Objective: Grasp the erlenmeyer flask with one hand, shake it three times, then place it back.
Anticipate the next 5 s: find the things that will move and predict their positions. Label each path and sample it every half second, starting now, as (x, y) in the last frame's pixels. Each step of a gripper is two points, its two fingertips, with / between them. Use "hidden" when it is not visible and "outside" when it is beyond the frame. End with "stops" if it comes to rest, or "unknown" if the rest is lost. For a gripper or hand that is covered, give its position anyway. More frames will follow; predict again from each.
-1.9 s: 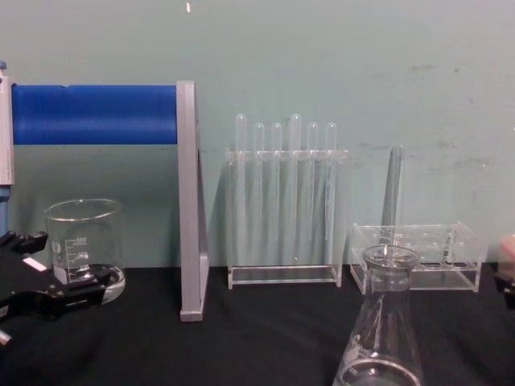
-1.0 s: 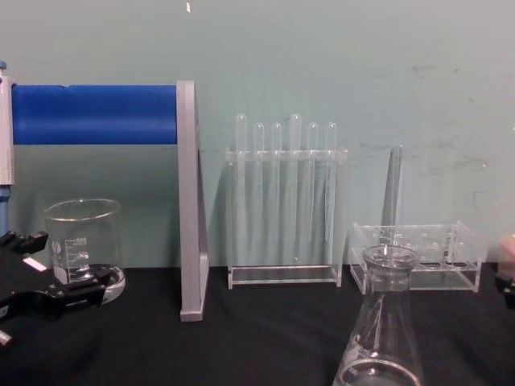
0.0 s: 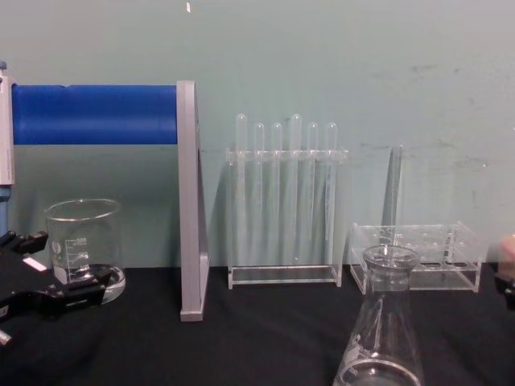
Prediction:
glass erlenmeyer flask: (381, 339) (381, 339) (381, 339) (381, 339) (381, 339) (381, 339) (381, 339) (383, 337) (387, 328) (394, 309) (400, 291)
robot's right gripper: (502, 278)/outside (487, 298)/outside (436, 309)/(496, 281) (384, 306)/(440, 274) (353, 290)/(408, 262) (345, 287)/(399, 261) (349, 285)/(396, 262) (361, 279)/(386, 267) (370, 258)/(396, 247) (387, 209)/(414, 200) (386, 207)/(413, 197)

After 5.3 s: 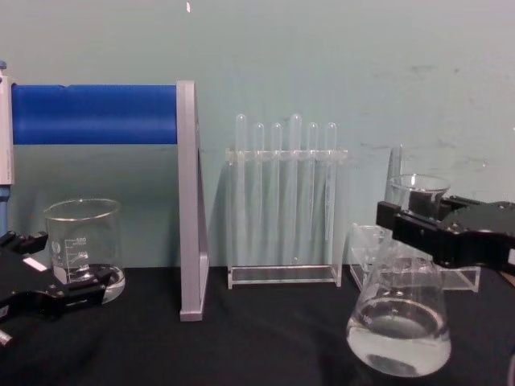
glass erlenmeyer flask: (404, 280) (345, 293) (287, 307) (257, 311) (288, 297) (383, 264) (444, 247) (435, 248) (353, 262) (277, 289) (257, 297)
robot's right gripper: (384, 208)/(411, 199) (325, 214)/(353, 203) (250, 226)/(281, 212) (209, 240)/(242, 223) (257, 223)/(287, 210) (366, 189)/(394, 180) (432, 180)/(461, 172) (422, 179)/(451, 172) (330, 190)/(358, 180) (246, 210)/(277, 196) (209, 223)/(242, 207)

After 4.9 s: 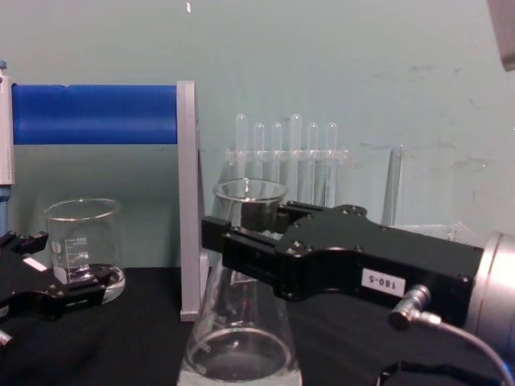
glass erlenmeyer flask: (244, 302) (312, 278) (412, 241) (465, 227) (445, 236) (368, 259) (291, 281) (249, 301) (286, 282) (369, 252) (413, 235)
robot's right gripper: (209, 224)/(242, 208) (284, 202)/(314, 190) (398, 169)/(426, 162) (458, 158)/(487, 152) (435, 165)/(464, 158) (341, 178)/(369, 169) (262, 202)/(292, 189) (216, 224)/(248, 208) (254, 207)/(284, 193) (356, 171)/(384, 163) (419, 164)/(447, 157)

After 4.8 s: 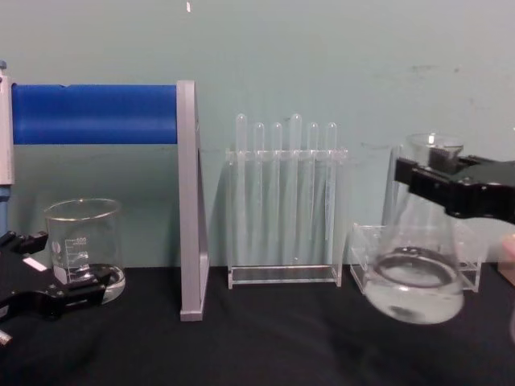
glass erlenmeyer flask: (419, 233) (403, 238) (388, 243) (367, 251) (348, 280) (339, 309) (333, 330) (330, 347) (329, 352) stops
robot's right gripper: (402, 165)/(430, 158) (426, 166)/(454, 159) (390, 170)/(418, 163) (348, 178)/(376, 171) (326, 206)/(354, 196) (316, 241)/(343, 229) (310, 266)/(337, 253) (306, 285)/(334, 272) (305, 292)/(332, 279) (305, 293)/(332, 279) (293, 300)/(344, 274)

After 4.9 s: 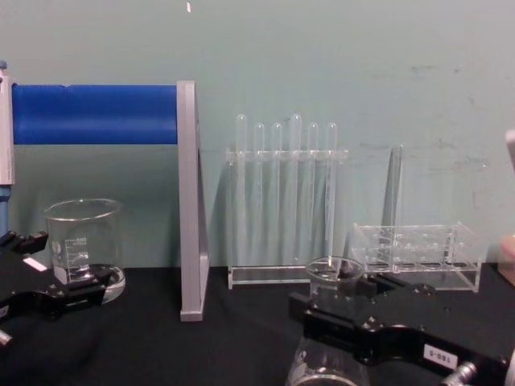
robot's right gripper: (295, 298)/(341, 275) (289, 302)/(349, 272) (308, 316)/(365, 282) (375, 332)/(428, 293) (458, 282)/outside (462, 276)/outside stops

